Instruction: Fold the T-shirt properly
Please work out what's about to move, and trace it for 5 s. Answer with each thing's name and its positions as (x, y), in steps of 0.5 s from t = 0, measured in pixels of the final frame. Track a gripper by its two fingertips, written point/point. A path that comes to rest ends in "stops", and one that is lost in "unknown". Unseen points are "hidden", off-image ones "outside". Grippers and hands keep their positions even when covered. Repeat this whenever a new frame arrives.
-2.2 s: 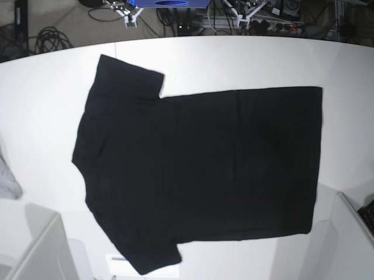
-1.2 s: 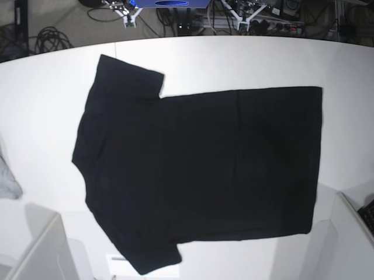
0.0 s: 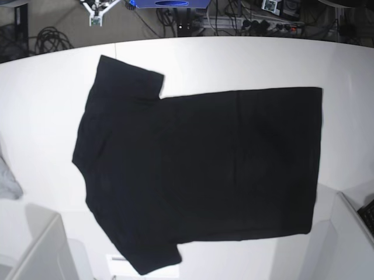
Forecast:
black T-shirt: (196, 164) (196, 164) (196, 164) (196, 164) (196, 165) (196, 165) (196, 166) (193, 165) (185, 148) (184, 142) (185, 144)
robot's left gripper: (263, 9)/(262, 9) (269, 23)/(269, 23) (288, 50)/(288, 50) (291, 64)/(291, 64) (338, 66)/(316, 72) (336, 75)/(319, 86) (325, 97)/(310, 108) (310, 99)/(310, 99) (306, 79)/(306, 79) (308, 72)/(308, 72) (309, 86)/(308, 87)
robot's right gripper: (104, 10)/(104, 10) (74, 35)/(74, 35) (79, 78)/(79, 78) (85, 90)/(73, 80) (112, 85)/(100, 77) (110, 78)/(109, 78) (109, 80)/(109, 79) (91, 79)/(90, 79) (88, 58)/(87, 58) (89, 58)/(89, 57) (86, 85)/(86, 84)

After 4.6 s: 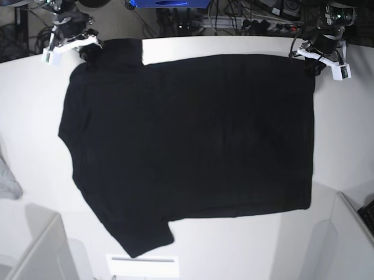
black T-shirt: (185, 141) (185, 145) (185, 150) (187, 158) (189, 165) (191, 168) stops
robot's left gripper: (309, 77)/(308, 77) (310, 92)/(309, 92) (312, 106)/(311, 106) (315, 111)/(314, 111) (314, 124)/(314, 125) (313, 128)/(313, 129) (314, 135)/(313, 135) (326, 148)/(310, 158) (348, 115)/(331, 130) (332, 103)/(317, 118) (320, 112)/(306, 126)
robot's right gripper: (88, 65)/(88, 64) (86, 88)/(85, 88) (90, 113)/(90, 112) (93, 132)/(92, 132) (94, 148)/(93, 147) (96, 161)/(95, 160) (94, 161)/(94, 161) (78, 160)/(71, 150) (60, 128)/(56, 112) (71, 124)/(68, 108) (72, 129)/(68, 113)

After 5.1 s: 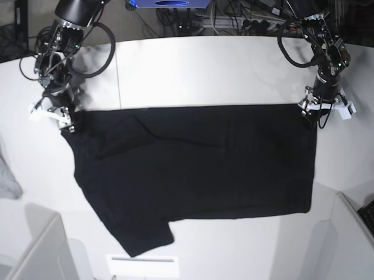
black T-shirt: (189, 169) (189, 168) (190, 143) (190, 123) (191, 116) stops
robot's left gripper: (318, 114)/(307, 125) (312, 112)/(311, 113) (319, 93)/(318, 94) (319, 68)/(318, 69) (319, 64)/(318, 65) (348, 62)/(330, 74) outside/(360, 134) (372, 154)/(349, 164) (366, 153)/(354, 159) (369, 143)/(344, 156) (352, 156)/(327, 167)
robot's right gripper: (71, 129)/(68, 113) (73, 117)/(72, 117) (65, 92)/(65, 92) (68, 66)/(68, 65) (65, 62)/(64, 61) (52, 68)/(49, 59) (40, 137)/(34, 130) (76, 195)/(62, 185) (95, 201)/(79, 196) (113, 195)/(96, 191) (107, 192)/(106, 192)

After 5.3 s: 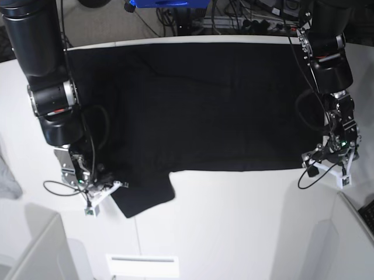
black T-shirt: (191, 115) (191, 116) (191, 115) (191, 115) (191, 112) (191, 108) (190, 101) (190, 93) (192, 88) (194, 86) (197, 85)
robot's left gripper: (335, 165)/(311, 175) (317, 165)/(307, 168) (313, 169)/(312, 169) (312, 169)/(311, 169) (319, 165)/(318, 165) (317, 152)/(316, 152) (316, 144)/(315, 144) (315, 125)/(314, 125) (317, 119)/(316, 119) (320, 112)/(319, 112) (319, 102)/(318, 102)
robot's right gripper: (109, 192)/(108, 191) (108, 192)/(108, 192) (109, 192)/(109, 191) (106, 194)/(106, 194) (97, 189)/(97, 188) (89, 176)/(88, 176) (87, 157)/(86, 157) (82, 143)/(82, 143) (80, 126)/(80, 126) (72, 108)/(72, 107) (78, 94)/(77, 93)

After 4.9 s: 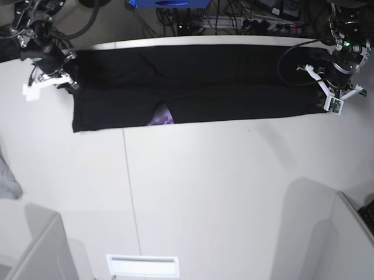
black T-shirt: (196, 85) (197, 85) (198, 85) (198, 95) (197, 103) (198, 103) (202, 103) (212, 103) (213, 103) (201, 103) (188, 103)
robot's left gripper: (319, 105)/(318, 104) (331, 106)/(307, 97) (310, 96)/(309, 96) (308, 107)/(308, 107) (340, 129)/(340, 129) (351, 103)/(326, 111) (324, 109)/(306, 114) (326, 108)/(324, 109) (329, 117)/(327, 117) (287, 112)/(285, 112) (238, 114)/(235, 113)
robot's right gripper: (76, 96)/(76, 96) (77, 96)/(71, 89) (83, 105)/(83, 105) (87, 111)/(86, 111) (77, 135)/(77, 135) (81, 127)/(81, 127) (82, 121)/(82, 121) (89, 114)/(89, 114) (97, 114)/(97, 114) stops

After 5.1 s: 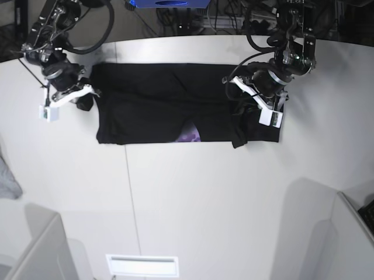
black T-shirt: (186, 103) (182, 103) (182, 103) (182, 103) (182, 103) (182, 103) (182, 103) (165, 105) (171, 106) (182, 106) (186, 106)
robot's left gripper: (232, 114)/(230, 113) (205, 115)/(202, 115) (206, 114)/(203, 114) (187, 115)/(167, 109) (284, 116)/(284, 116) (308, 98)/(308, 98) (275, 105)/(275, 105) (233, 102)/(233, 102) stops
robot's right gripper: (86, 113)/(86, 113) (76, 108)/(76, 108) (77, 109)/(77, 109) (77, 109)/(77, 109) (93, 122)/(75, 115) (106, 117)/(90, 112) (123, 109)/(113, 108) (99, 117)/(97, 117) (133, 122)/(131, 123) (162, 117)/(160, 117) (185, 112)/(183, 112)

